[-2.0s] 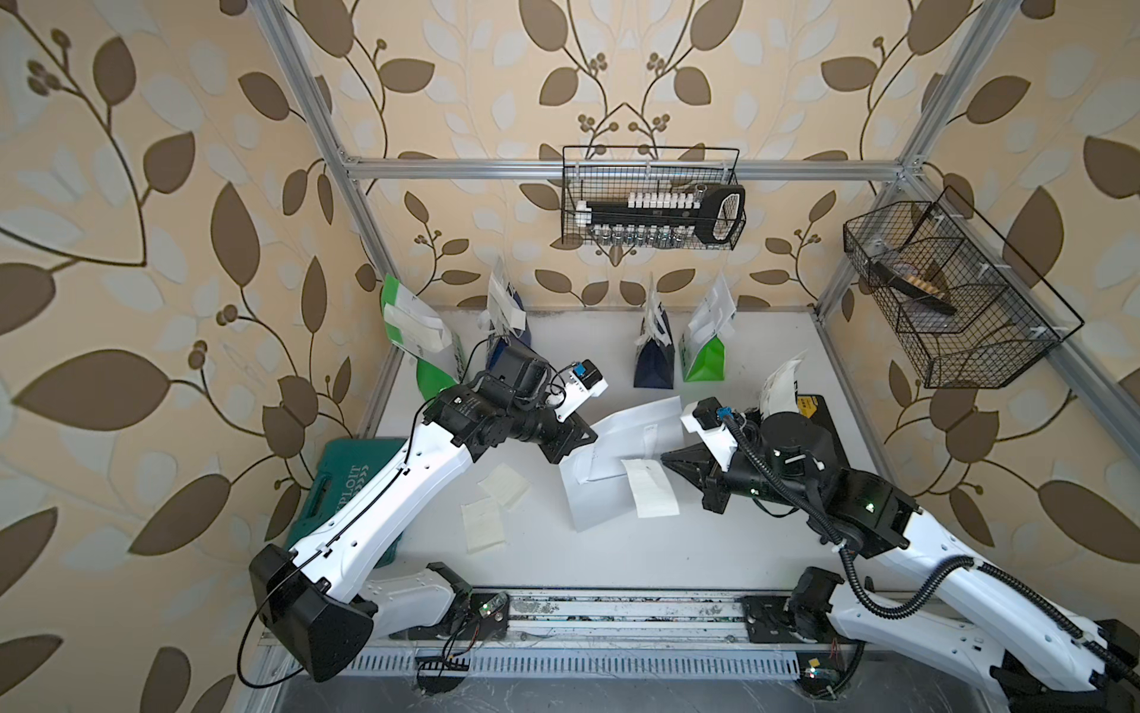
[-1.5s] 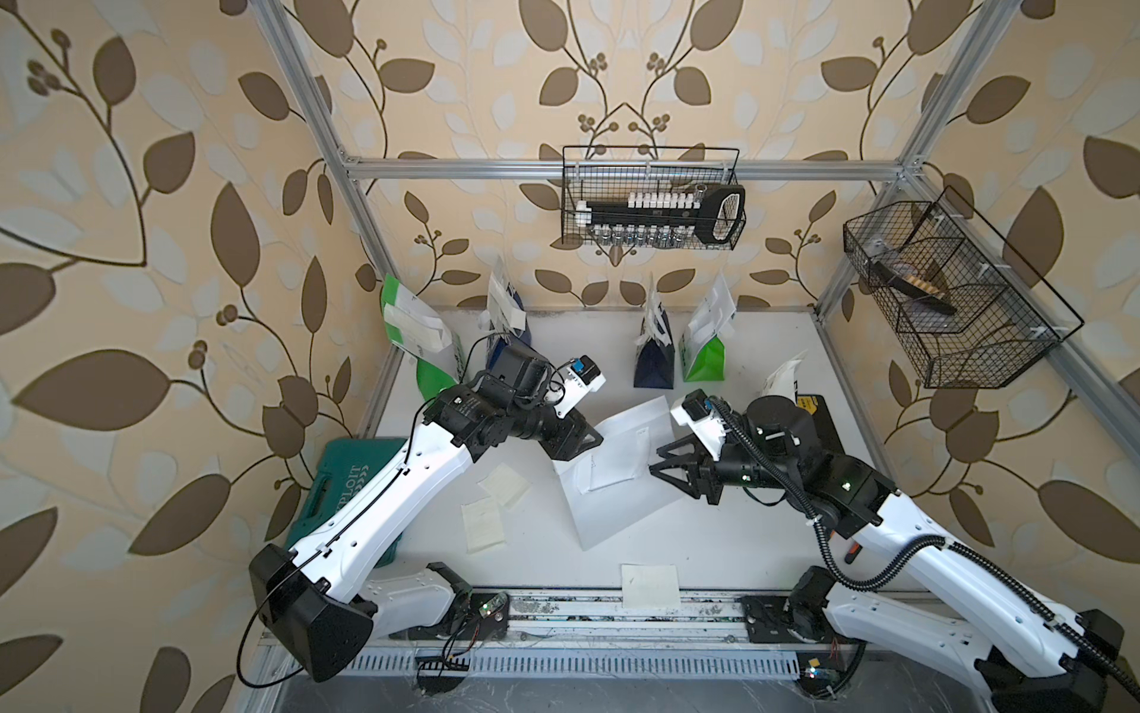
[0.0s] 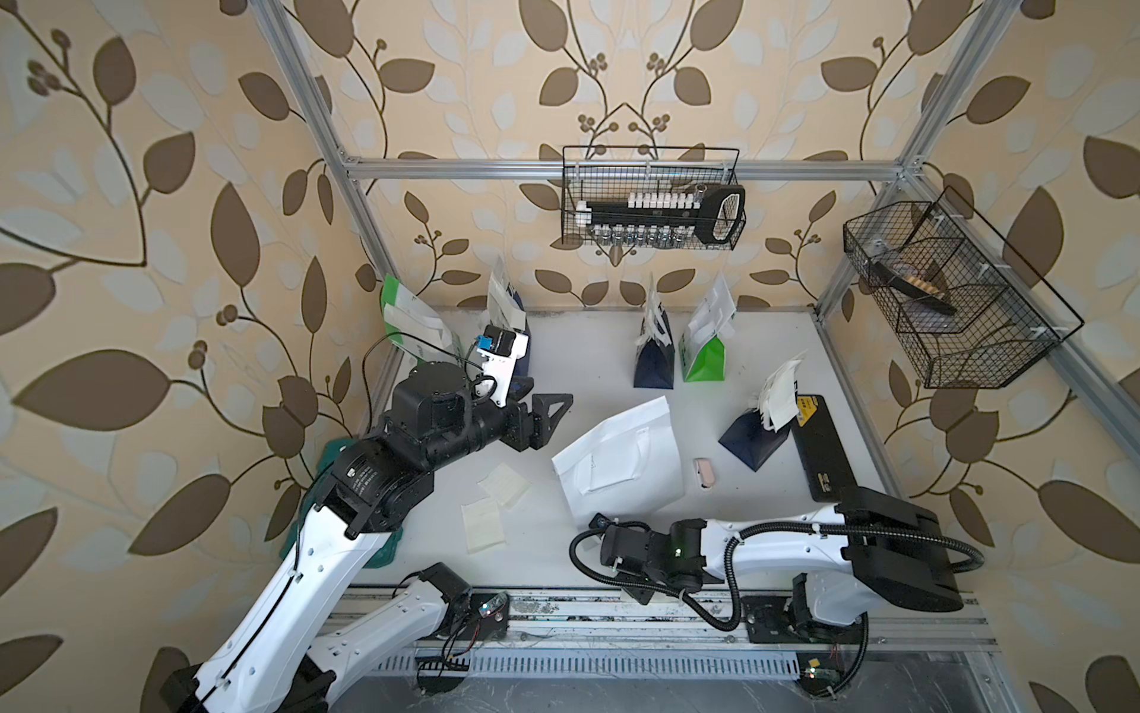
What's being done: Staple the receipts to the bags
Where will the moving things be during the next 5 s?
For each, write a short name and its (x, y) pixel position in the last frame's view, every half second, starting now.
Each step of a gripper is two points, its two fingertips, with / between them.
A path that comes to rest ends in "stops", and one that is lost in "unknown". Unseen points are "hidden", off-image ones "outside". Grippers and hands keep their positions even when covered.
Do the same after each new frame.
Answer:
cream paper receipt: (650, 590) (656, 579) (663, 569) (663, 569) hidden (644, 492) (625, 448) (609, 439) stops
robot's left gripper: (534, 383)/(571, 399) (533, 383)/(569, 398) (530, 383)/(566, 399) (524, 386)/(561, 403) (517, 385)/(554, 403) (527, 379)/(566, 398) (562, 372)/(591, 382) (563, 401)/(586, 408) (569, 410)/(589, 417) (571, 413)/(588, 420) (575, 419)/(590, 426)
robot's right gripper: (625, 573)/(632, 564) (639, 548)/(640, 547) (642, 549)/(667, 526) (639, 566)/(659, 544) (630, 555)/(630, 554) (647, 482)/(648, 481) (625, 431)/(626, 430) (604, 426)/(606, 425) stops

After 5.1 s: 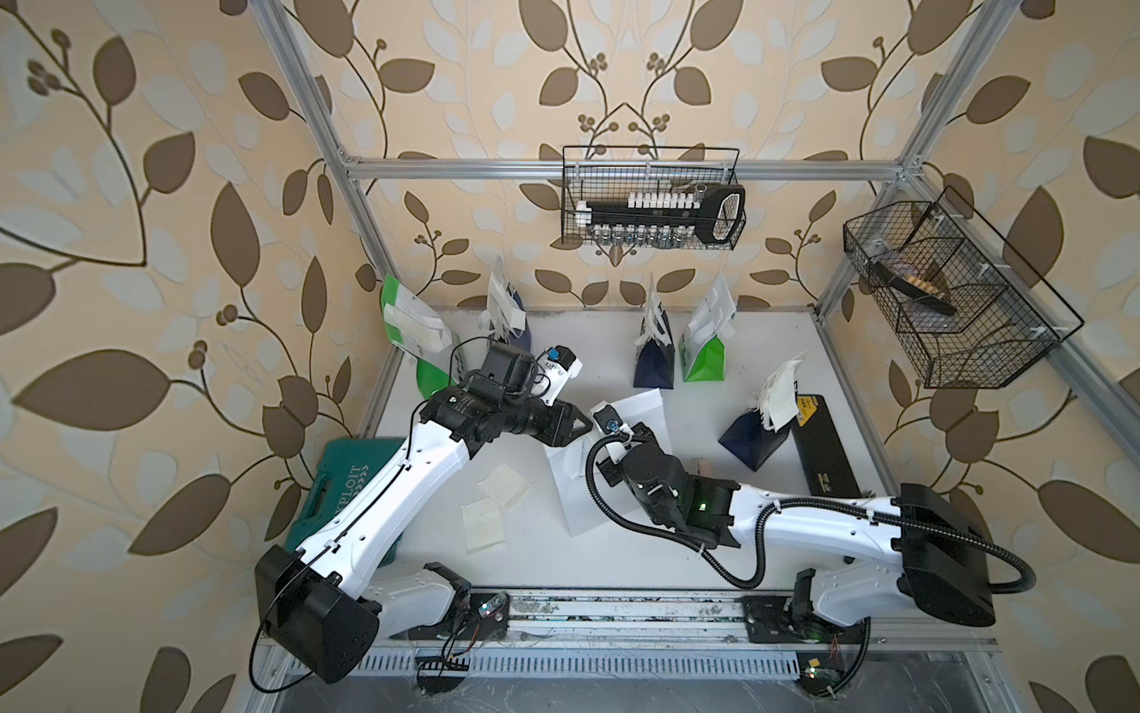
white paper bag: (611, 462) (613, 460) (614, 456) (613, 453) (608, 450) (598, 446) (598, 443) (598, 442) (599, 436) (600, 429) (598, 426)
cream paper receipt: (607, 440) (607, 439) (607, 438) (607, 438) (606, 436) (599, 430) (598, 428) (598, 428) (597, 420) (595, 411) (593, 405)
small pink stapler: (704, 472) (704, 472) (704, 472) hidden (704, 472) (704, 472) (704, 472) (701, 470) (665, 420) (623, 367) (597, 367)
robot's left gripper: (575, 420)/(591, 427) (578, 422)/(590, 427) (582, 423)/(583, 424) (583, 422)/(583, 423) (582, 423)/(583, 424) (574, 419)/(575, 419) (572, 417)/(573, 418) (572, 417)/(573, 418) (571, 415)/(572, 416) (569, 406)/(570, 406) (569, 400)/(570, 400)
robot's right gripper: (602, 422)/(603, 421) (600, 418)/(602, 417) (595, 421)/(604, 415) (631, 415)/(651, 404) (668, 450)/(696, 440) (696, 468)/(728, 465) (692, 471)/(715, 469) (694, 465)/(704, 464) (682, 408)/(693, 407) (606, 356)/(616, 355) (586, 353)/(595, 353)

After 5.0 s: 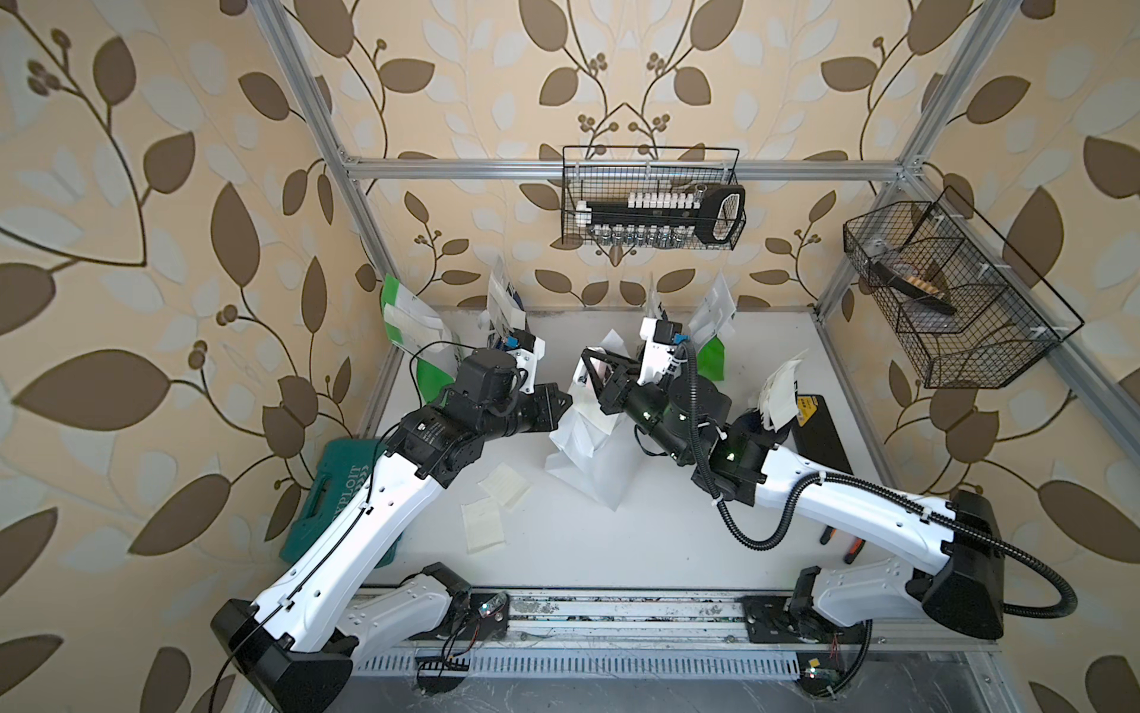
white paper bag: (598, 426) (601, 426) (604, 428) (606, 431) (598, 432) (607, 433) (622, 445) (631, 467) (636, 484) stops
cream paper receipt: (593, 405) (594, 404) (597, 404) (599, 409) (595, 413) (601, 417) (614, 434) (623, 457) (627, 472) stops
small pink stapler: (597, 367) (591, 370) (586, 373) (583, 375) (587, 381) (593, 384) (605, 401) (617, 428) (623, 447) stops
robot's left gripper: (569, 400)/(570, 400) (571, 401)/(572, 400) (572, 401)/(573, 401) (575, 403)/(577, 403) (572, 404)/(573, 404) (580, 407)/(581, 407) (586, 409)/(587, 410) (603, 448)/(604, 450) stops
robot's right gripper: (586, 353)/(595, 353) (579, 351)/(588, 350) (577, 361)/(586, 359) (571, 367)/(581, 363) (574, 376)/(585, 372) (581, 384)/(603, 373) (634, 391)/(662, 369) (638, 405)/(645, 372) (634, 453)/(626, 411) (618, 463)/(611, 426) (614, 444)/(613, 432)

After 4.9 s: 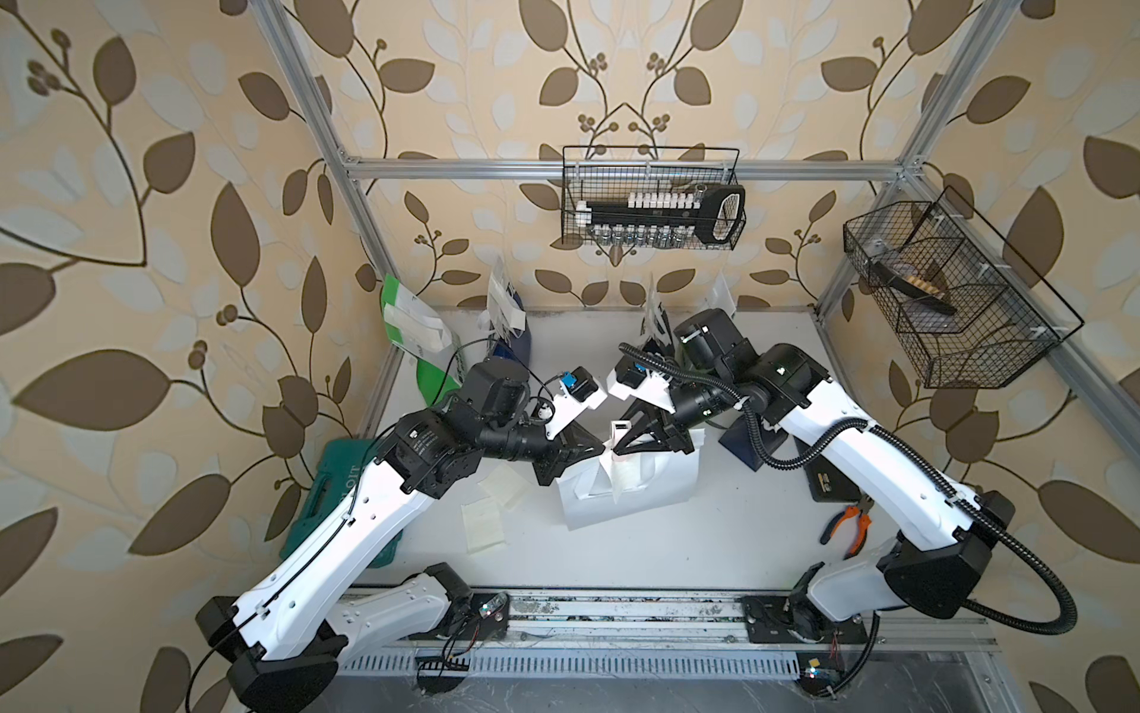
white paper bag: (631, 476) (634, 475) (617, 442) (618, 445) (618, 445) (610, 438) (567, 407) (561, 371) (562, 345) stops
cream paper receipt: (623, 465) (624, 464) (615, 430) (613, 429) (613, 429) (610, 422) (577, 391) (573, 344) (567, 321) stops
small pink stapler: (622, 440) (622, 429) (610, 398) (609, 396) (610, 388) (628, 361) (686, 351) (710, 372) (718, 382) (707, 400) hidden
robot's left gripper: (602, 448)/(603, 450) (602, 438)/(603, 440) (594, 410)/(594, 411) (593, 410)/(595, 410) (594, 409)/(595, 410) (593, 409)/(594, 409) (550, 384)/(551, 384) (553, 342)/(555, 342) (551, 313)/(552, 313) (550, 316)/(568, 312) (536, 305)/(579, 292)
robot's right gripper: (615, 448)/(614, 437) (616, 430)/(620, 387) (624, 403)/(643, 376) (598, 405)/(624, 381) (596, 395)/(607, 384) (615, 355)/(626, 349) (677, 348)/(690, 344) (703, 370)/(715, 366) (712, 377)/(725, 373) (705, 391)/(717, 388) (689, 423)/(700, 422)

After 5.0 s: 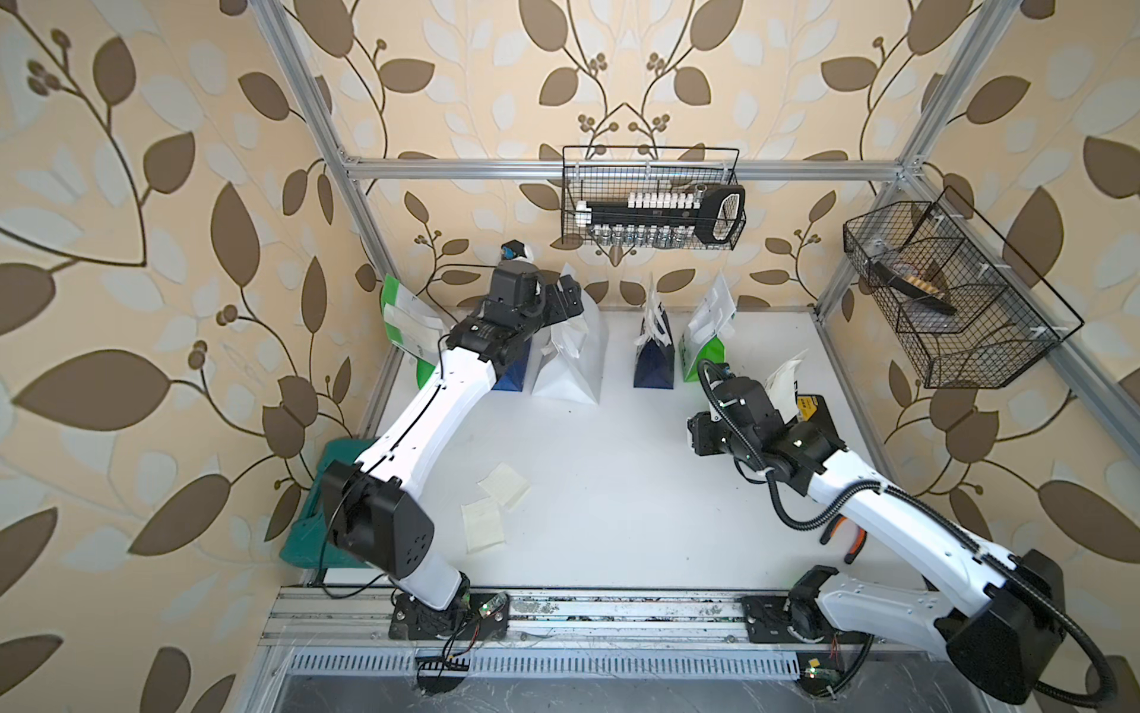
cream paper receipt: (504, 485) (504, 485) (504, 485) (504, 485) (504, 485) (504, 485) (504, 485) (510, 484) (539, 482) (610, 452) (687, 444)
robot's left gripper: (535, 301)/(578, 287) (515, 338)/(556, 326) (518, 351)/(560, 340) (533, 334)/(571, 329) (473, 357)/(522, 356) (447, 382)/(498, 383) (447, 383)/(499, 385) (447, 383)/(499, 385) (449, 381)/(501, 384) (535, 346)/(576, 344) (628, 313)/(667, 320)
robot's right gripper: (690, 425)/(700, 424) (697, 469)/(707, 468) (697, 471)/(717, 469) (677, 431)/(706, 427) (543, 484)/(566, 463) (498, 478)/(518, 462) (494, 475)/(511, 459) (502, 472)/(504, 470) (534, 471)/(535, 470) (619, 440)/(620, 439) (701, 431)/(703, 430)

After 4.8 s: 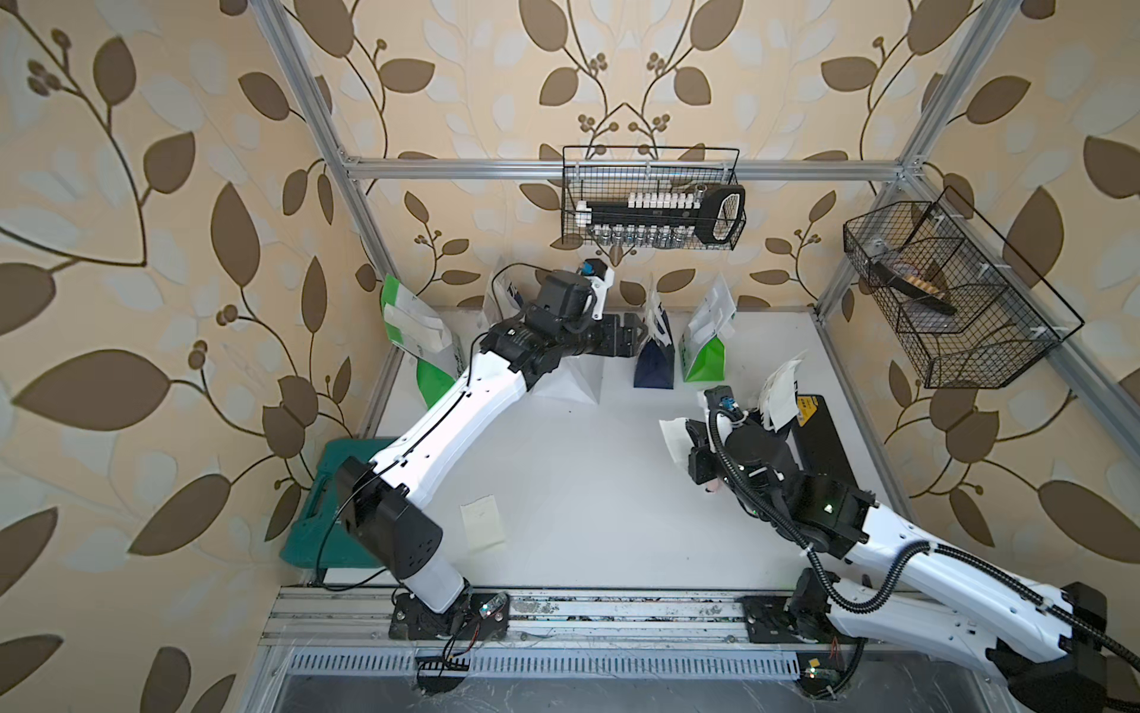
cream paper receipt: (679, 440) (700, 450) (706, 453) (707, 453) (698, 455) (674, 460) (652, 461) (633, 452) (617, 442) stops
navy bag with white handles: (654, 348) (654, 348) (653, 355) (652, 365) (645, 388) (628, 432) (615, 467) stops
robot's left gripper: (602, 326)/(644, 330) (639, 306)/(666, 312) (650, 312)/(653, 312) (644, 317)/(645, 317) (605, 374)/(606, 375) (594, 435)/(595, 436) (590, 424)/(610, 449) (594, 423)/(610, 444) stops
robot's right gripper: (686, 426)/(687, 425) (709, 437)/(711, 437) (714, 436)/(715, 436) (714, 436)/(715, 436) (710, 436)/(712, 435) (672, 449)/(674, 448) (653, 439)/(654, 438) (620, 427)/(621, 426) stops

